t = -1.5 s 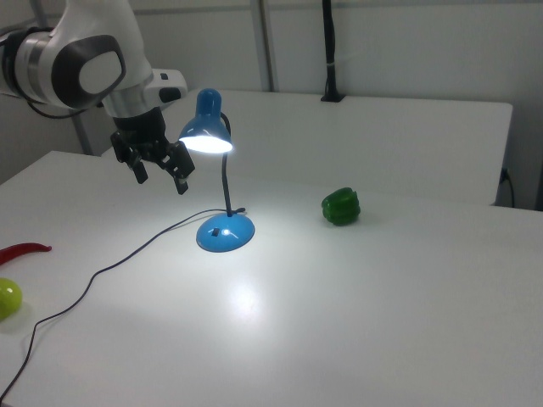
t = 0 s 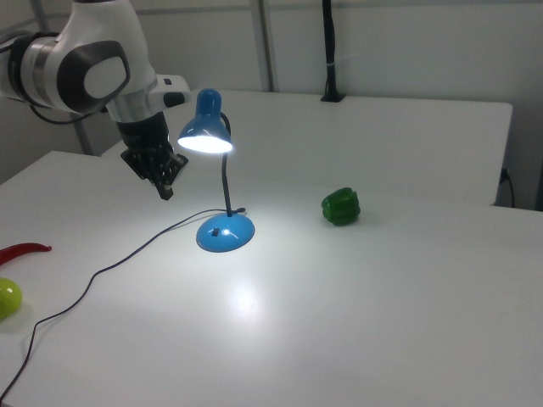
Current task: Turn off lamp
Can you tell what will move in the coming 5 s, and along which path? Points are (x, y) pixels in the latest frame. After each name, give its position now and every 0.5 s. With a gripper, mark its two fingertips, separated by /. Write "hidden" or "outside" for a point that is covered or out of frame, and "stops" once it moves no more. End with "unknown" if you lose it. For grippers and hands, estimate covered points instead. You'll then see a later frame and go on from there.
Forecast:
gripper: (170, 197)/(167, 196) (174, 201)/(174, 201) (185, 210)/(185, 210) (197, 215)/(196, 215) (207, 220)/(207, 220) (211, 226)/(211, 226) (214, 230)/(214, 230) (216, 230)/(215, 230) (214, 232)/(214, 232) (207, 243)/(207, 243) (190, 249)/(188, 249)

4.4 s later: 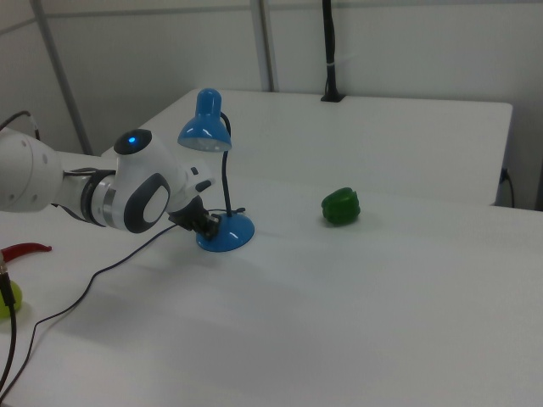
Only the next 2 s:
gripper: (211, 237)/(210, 237) (196, 248)/(196, 248) (179, 243)/(163, 239) (180, 217)/(143, 207) (180, 199)/(144, 186)

